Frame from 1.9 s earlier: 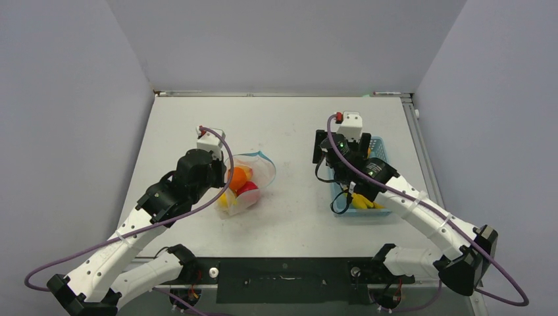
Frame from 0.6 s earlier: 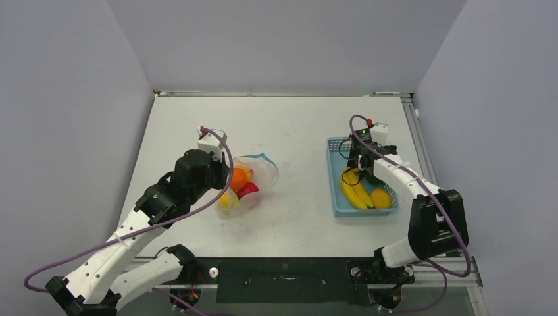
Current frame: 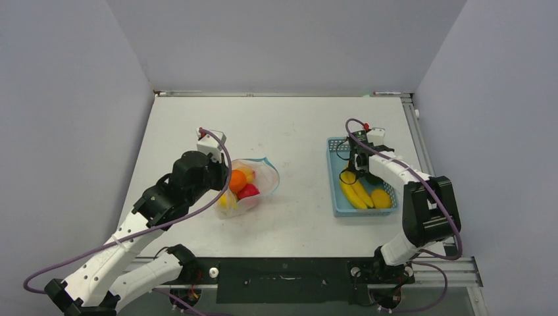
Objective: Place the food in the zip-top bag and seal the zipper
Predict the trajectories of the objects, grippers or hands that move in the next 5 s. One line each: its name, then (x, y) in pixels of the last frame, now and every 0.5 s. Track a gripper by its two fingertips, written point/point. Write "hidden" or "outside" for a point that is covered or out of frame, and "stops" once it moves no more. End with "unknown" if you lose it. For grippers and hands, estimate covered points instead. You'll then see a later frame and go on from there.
green avocado: (372, 177) (372, 177) (371, 176) hidden (323, 148) (283, 158) (255, 170) (252, 176) (251, 180) (254, 182) (256, 183)
robot's right gripper: (361, 170)/(385, 174) (364, 171)/(382, 174) (364, 168)/(380, 171) (349, 148)/(366, 151) (319, 145)/(335, 145) (280, 166)/(293, 158) (254, 180)/(266, 168) (247, 182)/(260, 170) (247, 184)/(266, 170) (244, 185)/(265, 170) (244, 172)/(267, 157)

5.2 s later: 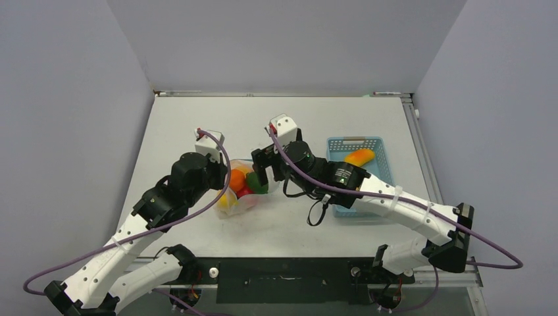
green avocado: (256, 183) (256, 185) (255, 188) (255, 193) (254, 198) (254, 198) stops
yellow lemon: hidden hidden (380, 199) (380, 199) (380, 199) (379, 199) (376, 199) (374, 196) (370, 177) (336, 169) (299, 161)
robot's right gripper: (254, 166)/(279, 152) (299, 156)/(329, 150) (340, 156)/(368, 159) (358, 170)/(385, 177) (367, 185)/(393, 193) (368, 188)/(392, 198) (370, 192)/(387, 199) (369, 184)/(386, 193) (366, 161)/(384, 171) (339, 148)/(357, 155) (290, 147)/(309, 149)

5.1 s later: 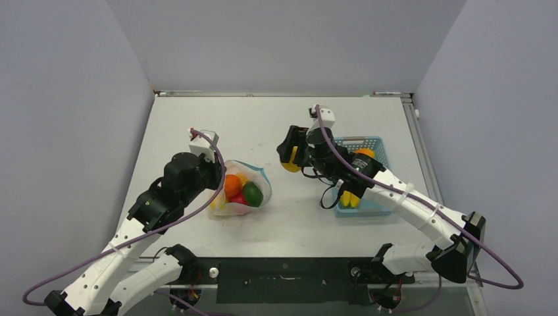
yellow lemon: (291, 160) (258, 175) (245, 186) (237, 197) (230, 205) stops
robot's right gripper: (279, 149)/(298, 150) (240, 165)/(259, 161) (228, 180)/(246, 174) (224, 185)/(243, 178) (224, 187)/(247, 179) (249, 171)/(275, 164) (302, 150)/(329, 150) (343, 150)/(368, 153) (347, 159)/(368, 162) (349, 160)/(365, 163) (350, 162)/(361, 164)

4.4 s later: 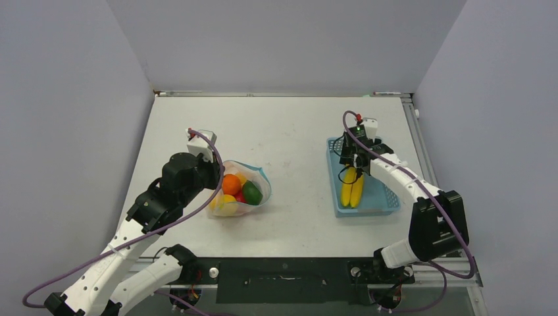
yellow banana bunch: (352, 187) (352, 186) (352, 185) (353, 181) (337, 166) (302, 161) (269, 165) (251, 166) (245, 176) (243, 188) (242, 192)
robot's right gripper: (349, 160)/(366, 163) (350, 162)/(362, 164) (354, 164)/(358, 165) (357, 161)/(360, 161) (346, 138)/(350, 139) (309, 129)/(313, 129) (270, 135)/(274, 135) (254, 137)/(257, 135) (245, 154)/(247, 152) (239, 167)/(241, 164) (236, 173)/(239, 171)

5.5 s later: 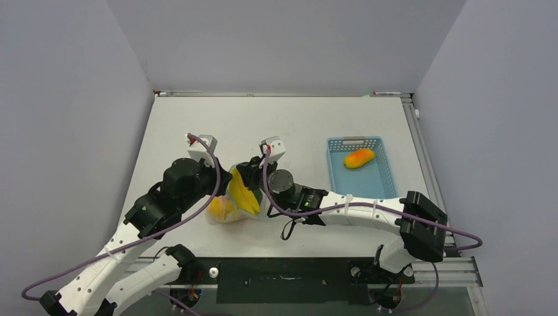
clear zip-top bag: (236, 196) (244, 195) (248, 197) (248, 198) (270, 194) (267, 196) (263, 196) (260, 200) stops
yellow lemon: (224, 209) (230, 214) (234, 217) (234, 217) (259, 217) (253, 219) (249, 220) (246, 222) (244, 224) stops
yellow banana bunch: (242, 191) (247, 188) (245, 190) (253, 189) (268, 180) (264, 192) (256, 193) (255, 197) stops
round orange: hidden (235, 198) hidden (239, 202) (259, 199) (253, 203) hidden (244, 204) (242, 205) stops
robot's left gripper: (230, 174)/(231, 174) (241, 176)/(242, 176) (230, 178)/(231, 178) (241, 180)/(242, 180) (255, 174)/(256, 174) (248, 185)/(250, 185) (244, 186)/(245, 186) stops
robot's right gripper: (239, 165)/(242, 164) (244, 157)/(247, 157) (248, 160)/(252, 160) (255, 159)/(259, 159) (269, 150)/(273, 150) (263, 162)/(267, 162) (254, 164)/(257, 164) (251, 168)/(254, 168) (253, 172)/(256, 171) (250, 173)/(265, 171) (257, 164)/(273, 160)

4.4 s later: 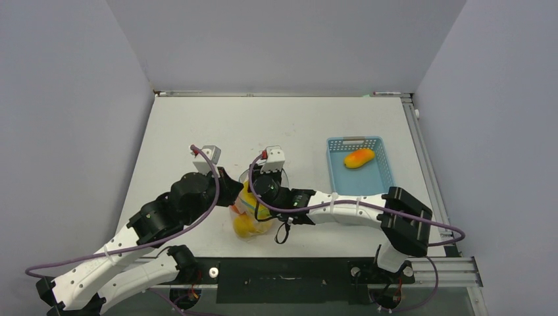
clear zip-top bag: (258, 203) (258, 200) (258, 198) (256, 200) (250, 205) (247, 207) stops
green avocado: hidden hidden (266, 190) (266, 194) (265, 201) stops
yellow lemon: (243, 225) (242, 225) (240, 224) (236, 223) (230, 223) stops
yellow banana bunch: (255, 201) (255, 199) (255, 196) (250, 199) (246, 204) (243, 206) stops
orange-yellow mango: (359, 158) (359, 158) (359, 158) hidden (359, 158) (359, 158) (359, 158) (358, 159) (360, 156) (349, 146) (320, 137)
red apple: hidden hidden (262, 204) (260, 207) (256, 214) stops
robot's left gripper: (241, 184)/(242, 184) (242, 183)/(243, 183) (241, 182)/(243, 182) (237, 183)/(239, 183) (234, 184)/(236, 184) (232, 184)/(233, 184) stops
robot's right gripper: (251, 173)/(263, 172) (252, 167)/(268, 163) (298, 144)/(319, 144) (337, 144)/(361, 150) (351, 152)/(372, 166) (352, 152)/(370, 169) (354, 151)/(368, 168) (357, 154)/(365, 165) (359, 152)/(368, 163) (345, 139)/(356, 147) (314, 136)/(327, 138)

